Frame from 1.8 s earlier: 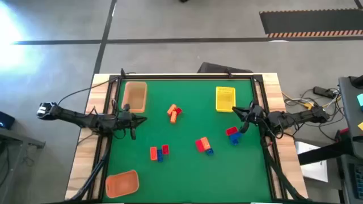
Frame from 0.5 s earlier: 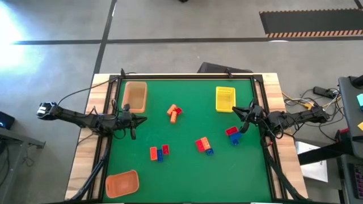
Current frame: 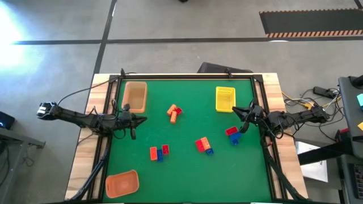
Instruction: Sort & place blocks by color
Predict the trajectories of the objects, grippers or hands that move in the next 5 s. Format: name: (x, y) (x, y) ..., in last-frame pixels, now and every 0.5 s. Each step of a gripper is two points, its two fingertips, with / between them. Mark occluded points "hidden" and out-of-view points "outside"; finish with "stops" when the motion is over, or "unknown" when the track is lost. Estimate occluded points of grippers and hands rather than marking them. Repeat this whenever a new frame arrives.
robot's left gripper: (147, 119)/(147, 119) (147, 119)/(147, 119) (147, 119)/(147, 119) (147, 119)/(147, 119) (147, 119)/(147, 119) (147, 119)/(147, 119) (147, 117)/(147, 117) (141, 108)/(141, 108) (137, 104)/(137, 104) stops
robot's right gripper: (232, 110)/(232, 109) (232, 110)/(232, 109) (232, 110)/(232, 109) (232, 110)/(232, 109) (232, 110)/(232, 109) (232, 110)/(232, 109) (232, 110)/(232, 109) (233, 108)/(233, 108) (236, 108)/(236, 107) (232, 107)/(232, 107) (215, 110)/(215, 110)

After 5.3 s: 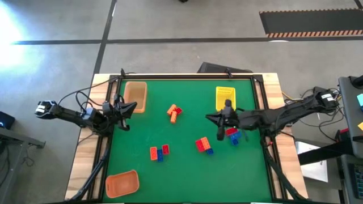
robot's right gripper: (206, 116)/(207, 116) (209, 128)/(209, 128) (208, 135)/(210, 133) (212, 141)/(215, 138) (204, 142)/(204, 142) (205, 133)/(205, 133) (205, 133)/(209, 130) (204, 134)/(210, 130) (203, 137)/(210, 133) (204, 134)/(207, 132) (187, 127)/(190, 124)

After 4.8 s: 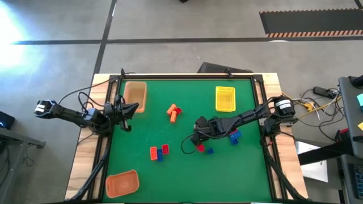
orange block: hidden hidden (179, 122) hidden hidden hidden (227, 102) stops
robot's left gripper: (140, 106)/(140, 106) (141, 106)/(141, 106) (141, 106)/(141, 106) (141, 106)/(141, 106) (141, 106)/(141, 106) (142, 106)/(142, 106) (153, 108)/(153, 108) (174, 115)/(174, 115) (171, 119)/(171, 119) (171, 118)/(173, 120) (171, 119)/(177, 122)
robot's right gripper: (197, 131)/(200, 129) (182, 127)/(184, 123) (189, 114)/(191, 110) (218, 107)/(222, 104) (223, 99)/(229, 96) (216, 103)/(221, 99) (209, 121)/(212, 116) (218, 120)/(219, 116) stops

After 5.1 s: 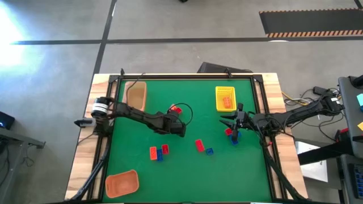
orange block: hidden hidden (192, 127) (191, 129) (193, 130) (198, 135) (198, 135) hidden hidden hidden hidden
robot's left gripper: (171, 119)/(177, 123) (173, 121)/(175, 122) (184, 123)/(185, 125) (186, 131)/(187, 133) (192, 134)/(192, 136) (195, 136)/(195, 138) (195, 134)/(195, 139) (190, 124)/(193, 134) (180, 109)/(186, 117) (172, 106)/(178, 112) (170, 105)/(175, 111)
robot's right gripper: (220, 120)/(221, 117) (220, 120)/(221, 117) (220, 125)/(220, 119) (225, 135)/(222, 125) (210, 134)/(209, 124) (199, 138)/(197, 128) (198, 136)/(198, 133) (199, 128)/(199, 125) (223, 94)/(225, 93) stops

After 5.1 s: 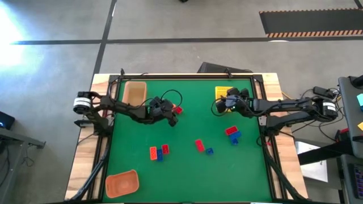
orange block: (171, 109) (171, 109) (172, 107) (179, 113) (192, 124) (197, 125) hidden hidden hidden hidden (223, 99)
robot's left gripper: (170, 104)/(175, 110) (170, 107)/(174, 113) (171, 109)/(173, 110) (181, 111)/(183, 114) (191, 123)/(192, 126) (198, 124)/(198, 127) (197, 120)/(198, 128) (185, 108)/(188, 115) (180, 105)/(184, 111) (177, 105)/(181, 112) (177, 106)/(179, 110)
robot's right gripper: (221, 95)/(227, 92) (221, 96)/(227, 92) (220, 97)/(226, 94) (207, 114)/(209, 108) (204, 127)/(203, 118) (201, 127)/(200, 119) (201, 125)/(200, 122) (221, 98)/(223, 97) (222, 98)/(228, 94) stops

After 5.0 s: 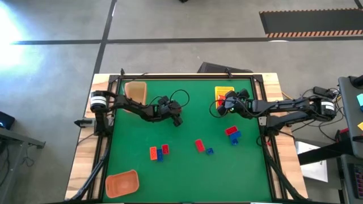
long red block: (200, 146) (200, 146) (200, 146) (200, 146) (200, 146) hidden hidden hidden (194, 144) (191, 149) (192, 150)
robot's left gripper: (177, 106)/(179, 110) (163, 97)/(166, 101) (137, 96)/(142, 98) (135, 96)/(143, 99) (151, 100)/(159, 106) (160, 106)/(165, 114) (159, 107)/(164, 115) (159, 107)/(165, 115) (165, 116)/(170, 125) (181, 143)/(183, 154) (190, 145)/(191, 157)
robot's right gripper: (222, 99)/(228, 94) (222, 99)/(228, 95) (221, 99)/(227, 95) (220, 101)/(225, 97) (207, 122)/(211, 117) (204, 143)/(209, 137) (199, 150)/(205, 142) (199, 151)/(204, 145) (198, 148)/(200, 144) (194, 153)/(194, 147) (194, 153)/(194, 148)

